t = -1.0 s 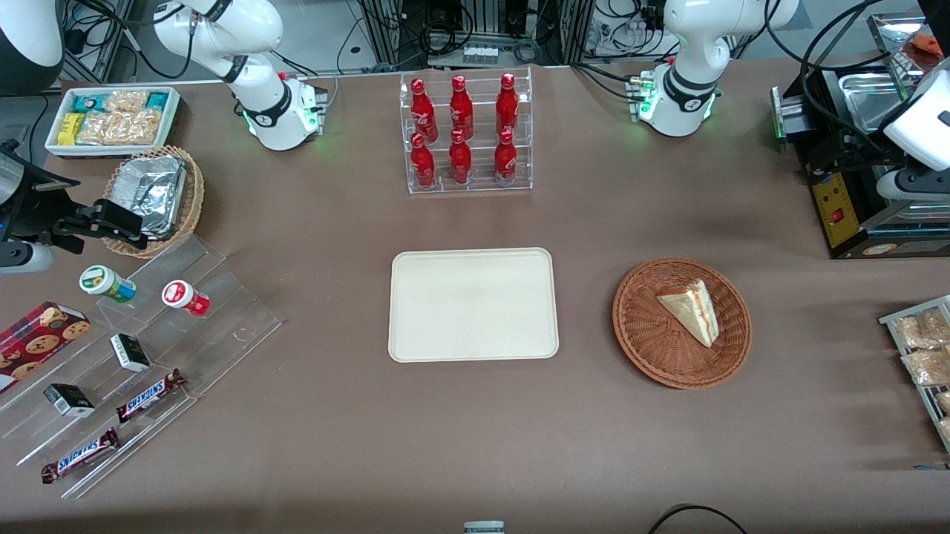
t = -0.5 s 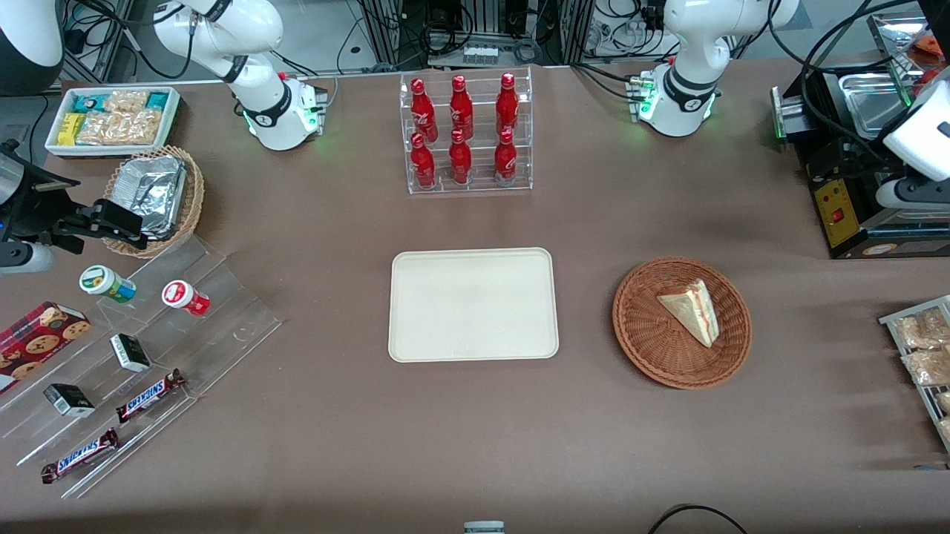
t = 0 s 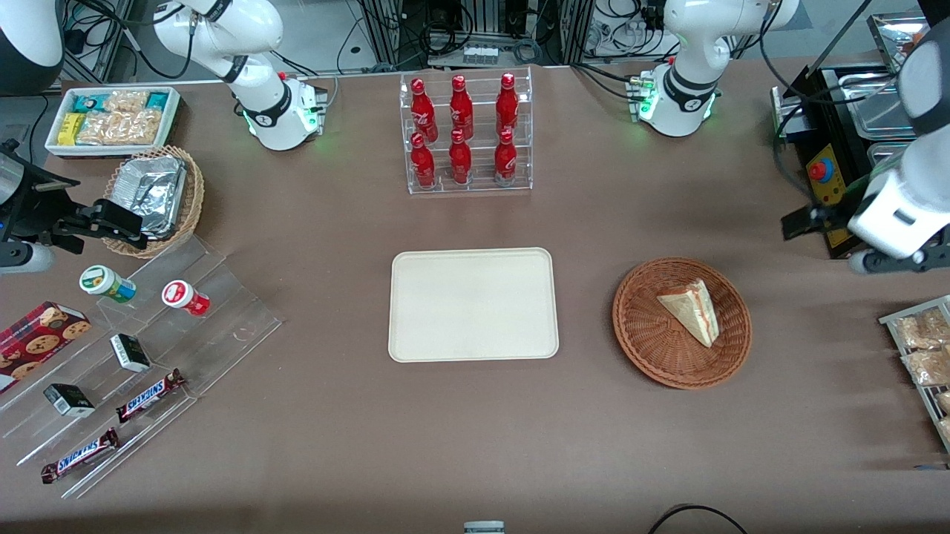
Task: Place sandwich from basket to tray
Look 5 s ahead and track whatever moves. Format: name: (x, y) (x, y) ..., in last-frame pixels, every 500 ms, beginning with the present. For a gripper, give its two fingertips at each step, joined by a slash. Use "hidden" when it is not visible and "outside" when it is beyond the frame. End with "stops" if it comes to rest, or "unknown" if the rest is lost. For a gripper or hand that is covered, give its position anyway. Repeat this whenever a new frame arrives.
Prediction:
triangular sandwich: (692, 311) (692, 311) (692, 311) (692, 311) (692, 311) (687, 311) (650, 309) (613, 307) (567, 306) (501, 307) (488, 307)
gripper: (788, 233)/(845, 228) (752, 279)/(797, 261) (707, 307)/(743, 285) (683, 313)/(717, 292) (678, 305)/(711, 285) (682, 303)/(699, 292) (699, 298)/(707, 292) (641, 279)/(648, 277) (553, 282)/(560, 281) (496, 287)/(503, 287) (487, 289)/(494, 289)

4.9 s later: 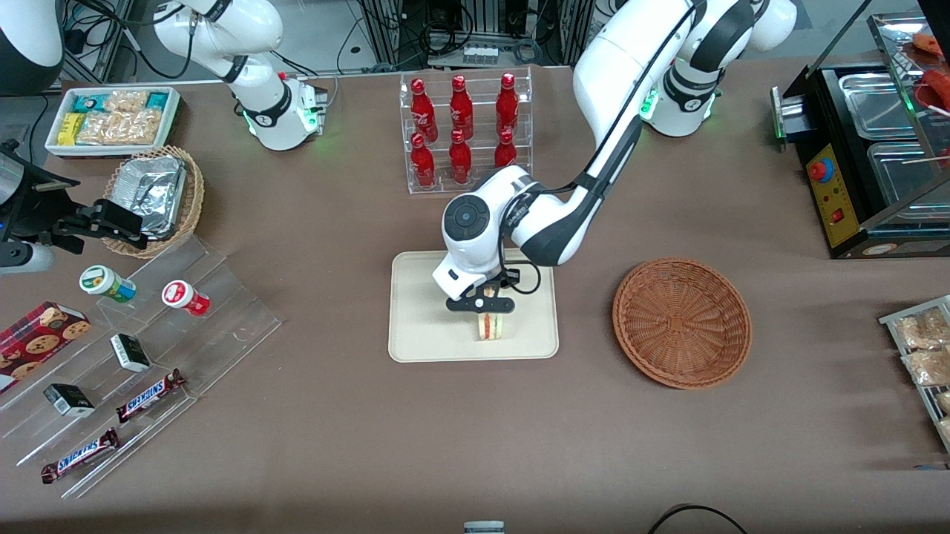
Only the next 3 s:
gripper: (488, 289)/(494, 289) (483, 289)/(496, 290) (478, 283)/(521, 281) (568, 276)/(622, 264) (665, 265)/(725, 257) (762, 229)/(824, 230) (781, 208)/(842, 211)

